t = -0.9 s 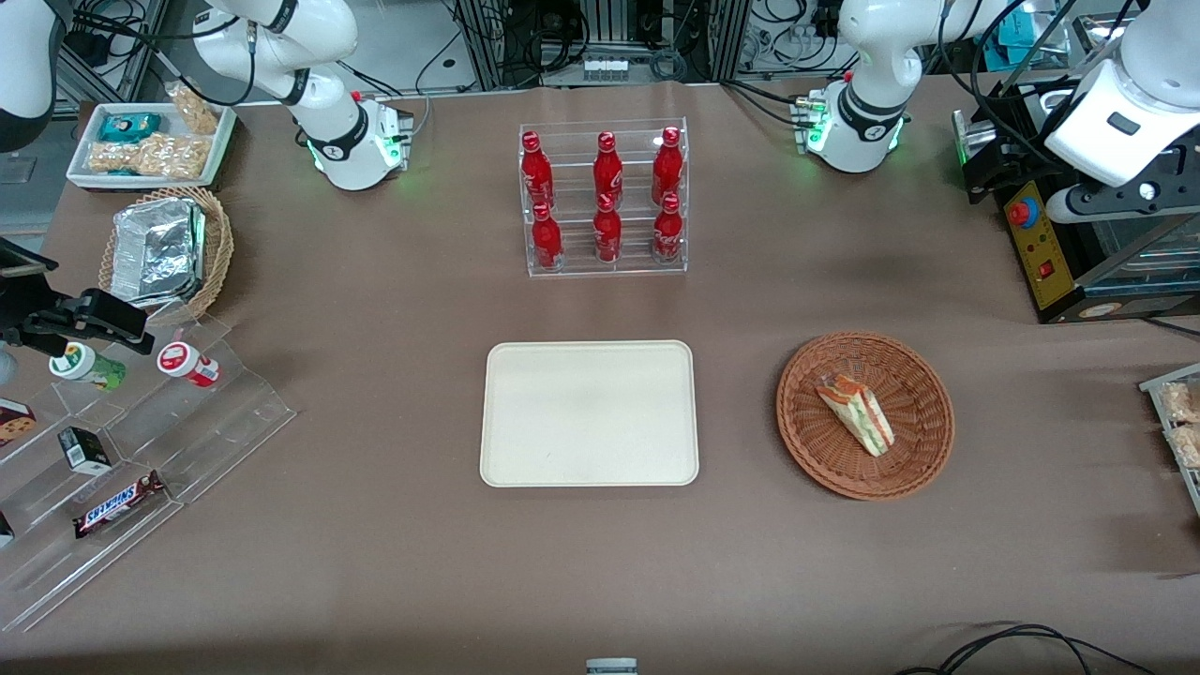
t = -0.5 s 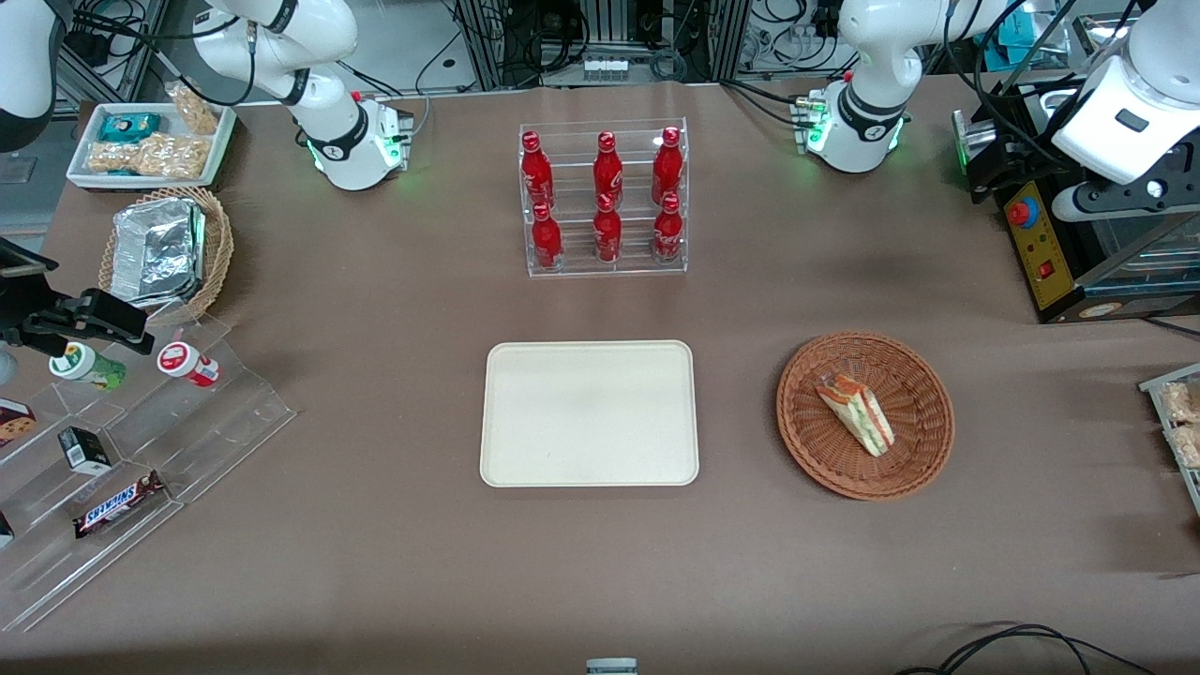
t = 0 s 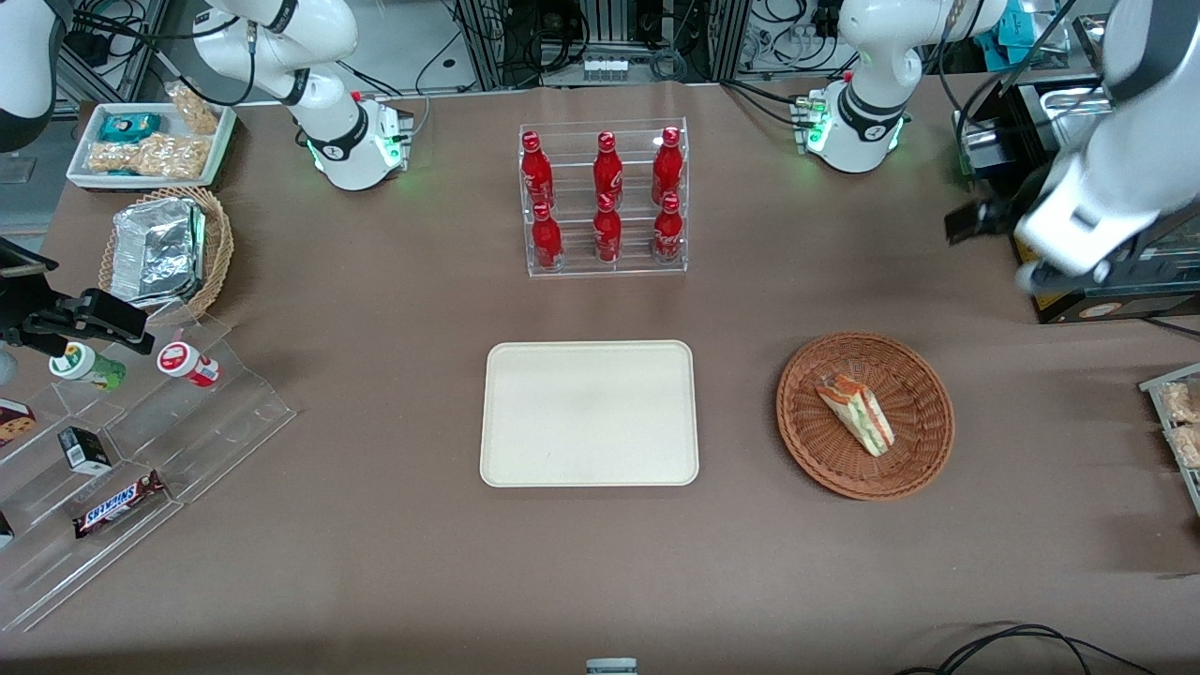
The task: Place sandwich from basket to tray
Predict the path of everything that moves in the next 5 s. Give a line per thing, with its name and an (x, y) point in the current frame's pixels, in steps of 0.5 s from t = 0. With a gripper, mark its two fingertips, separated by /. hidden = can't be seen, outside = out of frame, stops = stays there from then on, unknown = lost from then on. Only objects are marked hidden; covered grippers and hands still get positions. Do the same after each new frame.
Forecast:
wrapped triangular sandwich: (855, 414) (855, 414) (855, 414) (855, 414) (854, 414) (843, 397) (737, 387) (612, 396) (602, 401) (591, 407) (587, 409)
gripper: (954, 240)/(1028, 233) (896, 369)/(954, 353) (855, 425)/(898, 396) (828, 422)/(867, 394) (836, 415)/(861, 395) (842, 385)/(852, 380) (719, 344)/(728, 344) (609, 366)/(618, 367) (581, 394)/(594, 395) (579, 390)/(603, 393) (636, 384)/(699, 382)

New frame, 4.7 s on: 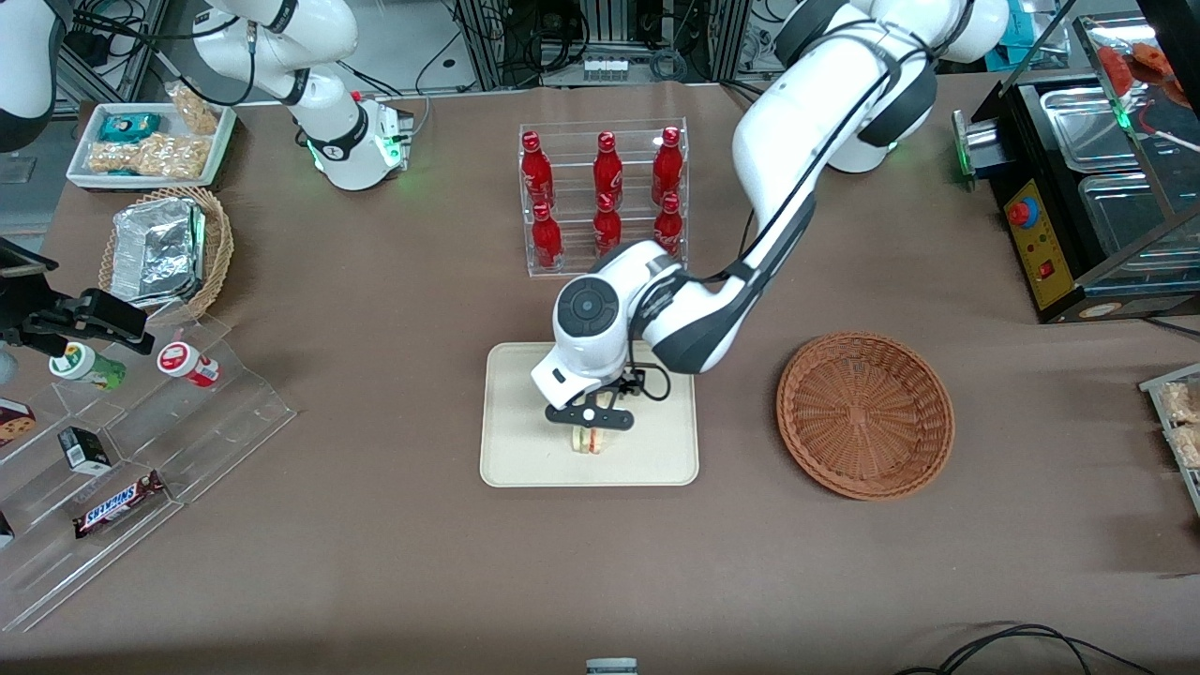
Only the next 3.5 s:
gripper: (583, 392)/(620, 395) (702, 361)/(771, 356) (904, 293)/(982, 280) (1026, 233)/(1104, 208) (1031, 232)/(1109, 206) (1023, 221)/(1100, 196) (1030, 215)/(1109, 195) (1030, 216)/(1110, 197)

